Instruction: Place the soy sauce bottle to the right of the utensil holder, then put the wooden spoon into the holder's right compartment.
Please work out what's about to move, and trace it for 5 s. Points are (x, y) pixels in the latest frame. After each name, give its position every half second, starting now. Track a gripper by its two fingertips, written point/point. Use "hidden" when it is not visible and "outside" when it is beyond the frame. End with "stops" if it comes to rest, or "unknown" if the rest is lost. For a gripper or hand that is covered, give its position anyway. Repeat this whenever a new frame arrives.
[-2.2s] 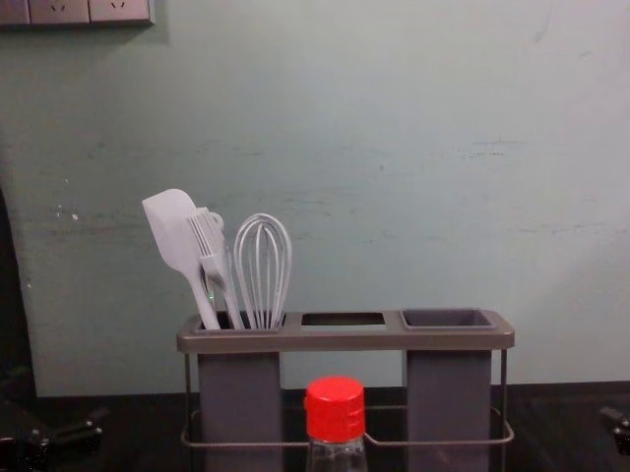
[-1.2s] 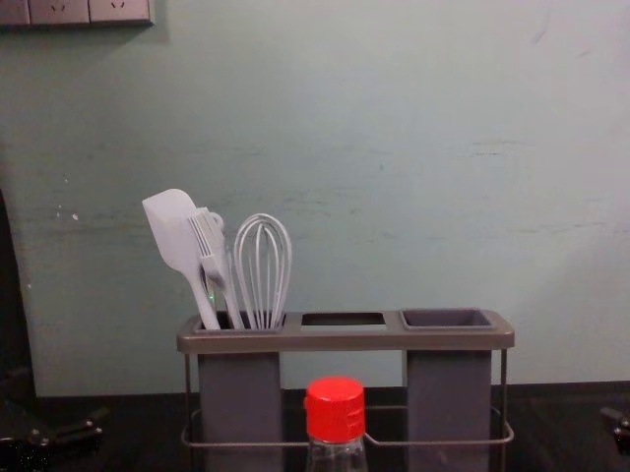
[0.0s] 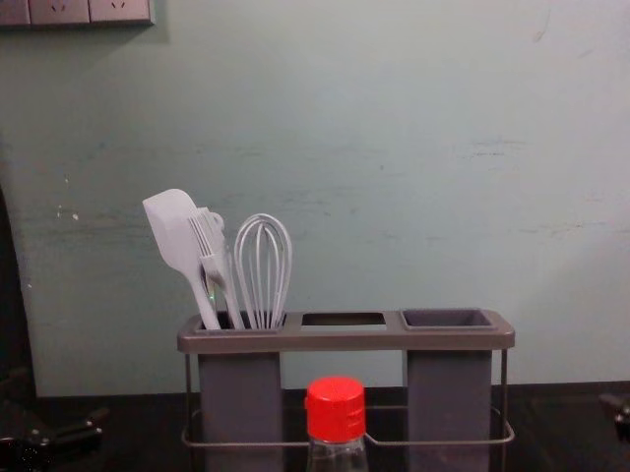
soy sauce bottle with red cap: (337, 464) (337, 464) (337, 464) (337, 464) (337, 464) (337, 464) (336, 464) (335, 465) (361, 458) (428, 442) (490, 430)
right gripper: (602, 402)/(628, 364) outside (581, 398)/(597, 353) (466, 433)/(503, 374) (359, 450)/(406, 383) (295, 452)/(349, 385) (279, 445)/(327, 388) (287, 434)/(321, 394) (319, 412)/(345, 383) (387, 373)/(413, 346) (456, 346)/(479, 322)

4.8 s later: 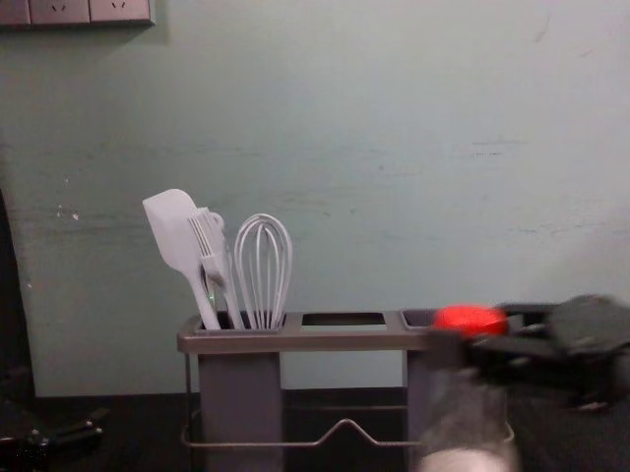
soy sauce bottle with red cap: (468, 432) (524, 427) (581, 422) (622, 415) (602, 403) (586, 398) (573, 398) (568, 399) stops
right gripper: (427, 350)/(454, 324) (499, 339)/(517, 317) (571, 328)/(580, 310) (621, 318)/(625, 304) (584, 318)/(602, 305) (560, 319)/(583, 307) (547, 322)/(570, 310) (542, 323)/(567, 309) (534, 326)/(573, 303) (533, 325)/(583, 297) (552, 298)/(601, 269)

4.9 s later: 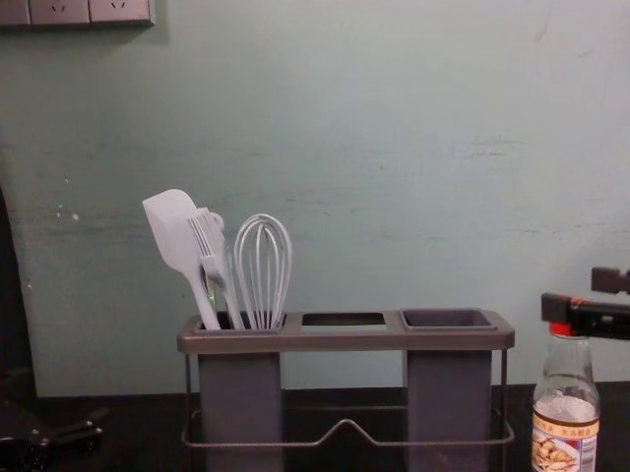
right gripper: (544, 307)/(594, 279) (583, 261)/(628, 230) (539, 379)/(586, 332) (563, 470)/(617, 435) outside outside outside outside outside outside outside

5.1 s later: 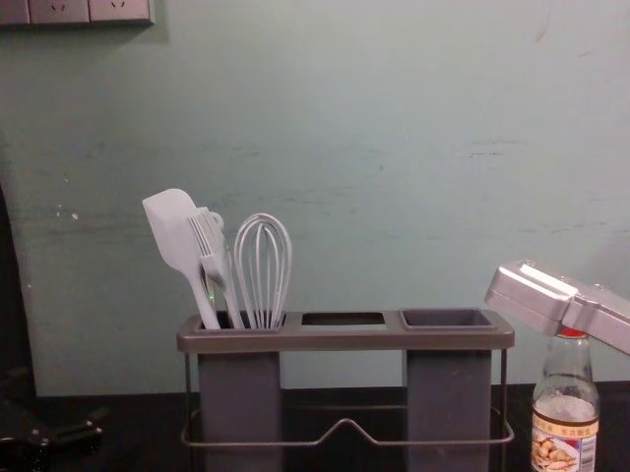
wooden spoon: hidden hidden (534, 456) (535, 403) (537, 315) (539, 227) (521, 156) (471, 142) (428, 155) (414, 171) (411, 189)
right gripper: outside outside (458, 440)/(494, 393) (455, 375)/(493, 333) (451, 268)/(490, 233) (447, 161)/(487, 133) (433, 84)/(474, 62) (396, 76)/(436, 57) (364, 96)/(402, 76) (353, 114)/(390, 91) (351, 134)/(388, 109)

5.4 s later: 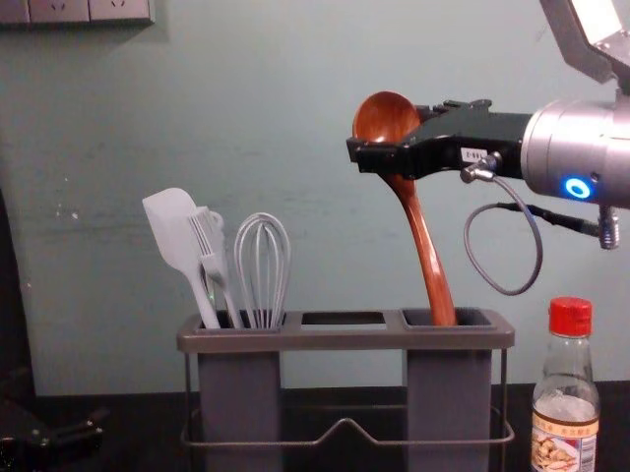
wooden spoon: (408, 205) (417, 227) (426, 254) (432, 281) (431, 304) (424, 324) (420, 332) stops
right gripper: (349, 149)/(386, 124) (358, 173)/(396, 146) (368, 201)/(407, 171) (376, 230)/(415, 197) (378, 249)/(424, 212) (380, 258)/(441, 212) (396, 262)/(465, 216) (424, 263)/(493, 222) (451, 264)/(522, 228) (526, 358)/(594, 307) (548, 452)/(616, 383)

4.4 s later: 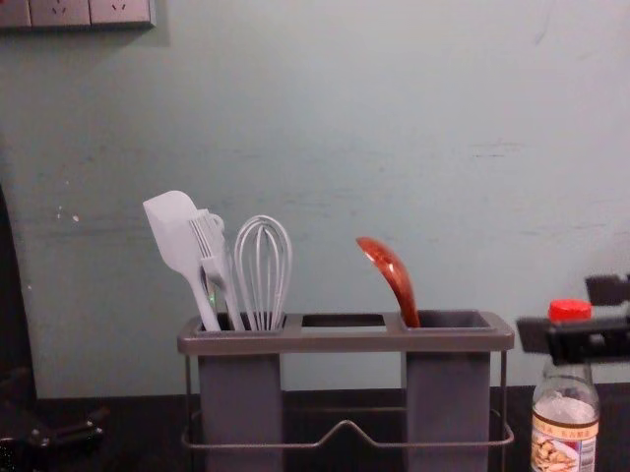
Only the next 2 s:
right gripper: (520, 335)/(588, 290) (553, 446)/(620, 377) (527, 470)/(597, 407) outside outside

